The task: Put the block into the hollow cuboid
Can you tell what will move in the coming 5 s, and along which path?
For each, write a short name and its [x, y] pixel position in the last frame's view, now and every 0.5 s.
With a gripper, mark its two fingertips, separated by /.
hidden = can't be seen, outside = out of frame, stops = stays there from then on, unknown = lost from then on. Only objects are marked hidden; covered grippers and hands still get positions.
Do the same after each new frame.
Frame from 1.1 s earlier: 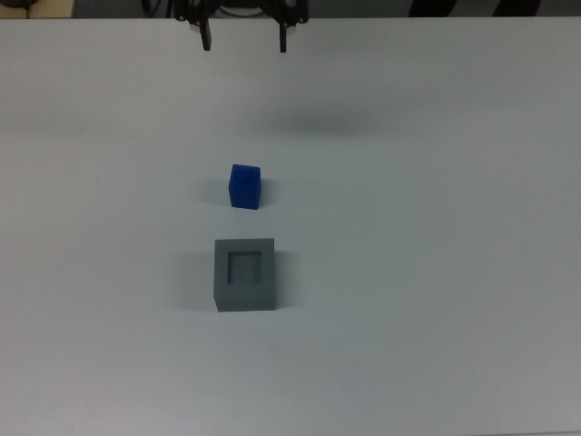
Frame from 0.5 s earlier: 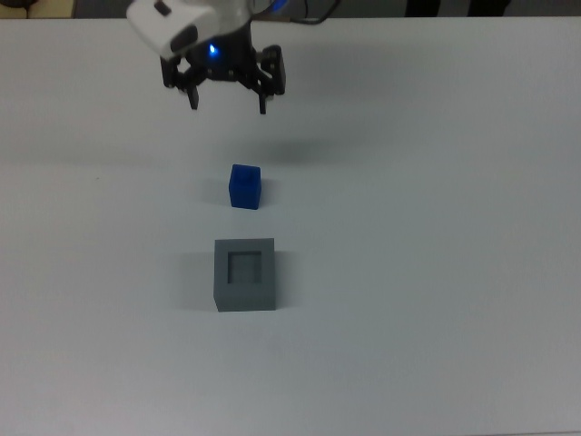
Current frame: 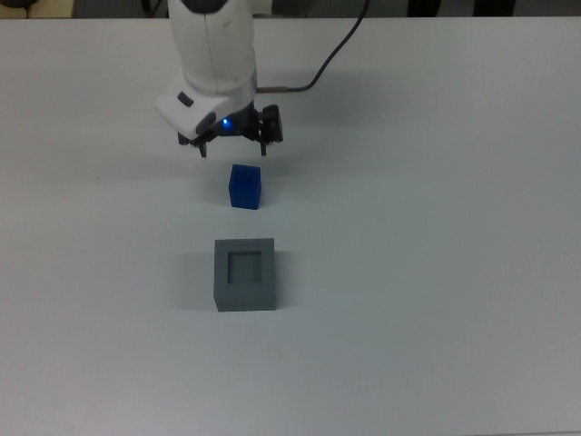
blue block: [245, 186] [245, 186] [241, 187] [241, 193] [240, 231] [241, 254] [241, 257] stops
gripper: [209, 154]/[264, 153] [216, 182]/[267, 181] [230, 185]/[260, 185] [225, 184]/[258, 182] [223, 229]/[257, 225] [224, 246]/[257, 244] [225, 252]/[258, 251] [226, 246]/[259, 245] [218, 240]/[269, 240] [201, 129]/[268, 131] [197, 78]/[265, 80]

